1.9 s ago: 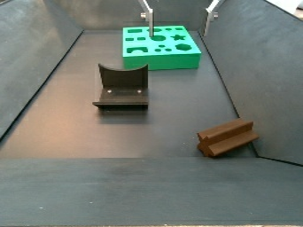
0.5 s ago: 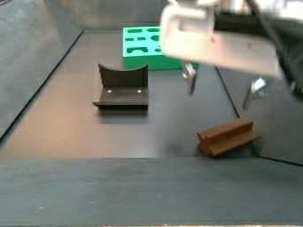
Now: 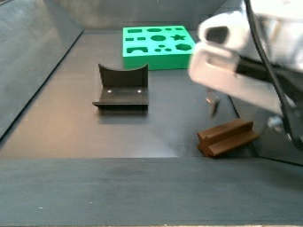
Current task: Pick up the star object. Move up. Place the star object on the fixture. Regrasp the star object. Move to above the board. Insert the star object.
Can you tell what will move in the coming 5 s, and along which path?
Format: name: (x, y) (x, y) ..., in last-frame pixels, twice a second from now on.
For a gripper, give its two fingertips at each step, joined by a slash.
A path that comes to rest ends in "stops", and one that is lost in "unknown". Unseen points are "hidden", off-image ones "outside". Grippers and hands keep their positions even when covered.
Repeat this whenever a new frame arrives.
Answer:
brown star-shaped peg: (228, 137) (228, 137) (223, 136) (223, 135) (223, 132) (227, 123) (234, 107) (242, 85) (254, 56) (223, 30) (199, 16)
gripper: (214, 117)/(258, 137) (209, 131)/(249, 152) (211, 135)/(235, 148) (212, 135)/(229, 144) (215, 133)/(232, 141) (218, 123)/(235, 132) (222, 111)/(241, 120) (229, 90)/(250, 99) (240, 62)/(265, 71) (211, 38)/(233, 43) (185, 22)/(204, 23)

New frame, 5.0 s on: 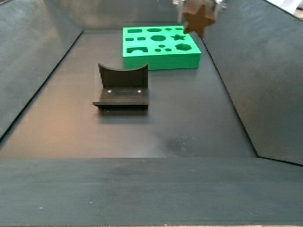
brown star-shaped peg: (199, 16) (178, 10) (156, 14) (136, 19) (120, 29) (121, 59) (120, 79) stops
gripper: (185, 22)/(204, 23) (165, 15)/(183, 16) (145, 19)/(163, 21) (127, 21)/(146, 22) (113, 26)/(131, 27) (115, 58)/(131, 57) (114, 76)/(129, 76) (108, 76)/(136, 76) (101, 60)/(137, 59) (97, 35)/(136, 34) (100, 5)/(139, 3)

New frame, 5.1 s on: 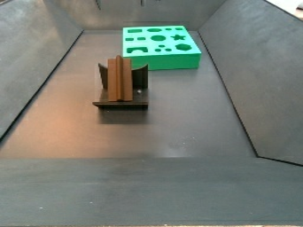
brown star-shaped peg: (120, 79) (120, 79) (120, 79) (120, 79) (120, 79) (120, 79) (120, 79) (120, 79) (120, 79) (121, 73) (124, 63)
gripper: (100, 5)/(139, 3) (99, 8)/(139, 5) (99, 10)/(139, 6) (99, 9)/(141, 6) (100, 7)/(142, 6) (99, 6)/(142, 3) (100, 10)/(143, 7) (106, 42)/(144, 38) (108, 65)/(143, 62) (108, 78)/(141, 75) (117, 77)/(132, 75)

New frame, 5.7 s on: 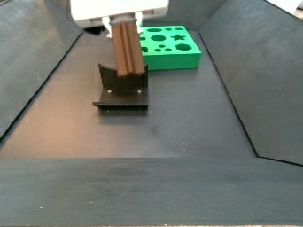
brown star-shaped peg: (128, 49) (129, 25) (131, 3) (134, 0) hidden hidden hidden hidden (173, 1) (174, 4) (176, 10)
gripper: (120, 50)/(137, 47) (120, 26)/(139, 24) outside outside outside outside outside outside outside outside (171, 3)/(183, 5)

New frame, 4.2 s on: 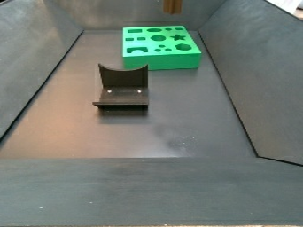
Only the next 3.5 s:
brown star-shaped peg: (173, 1) (175, 5) (177, 13) (179, 20) (179, 21) (180, 21) (184, 24) (184, 26)
gripper: outside outside (172, 8)/(183, 10) (174, 14)/(184, 16) (176, 15)/(186, 17) (176, 15)/(186, 18) (180, 18)/(191, 20) (180, 20)/(190, 22)

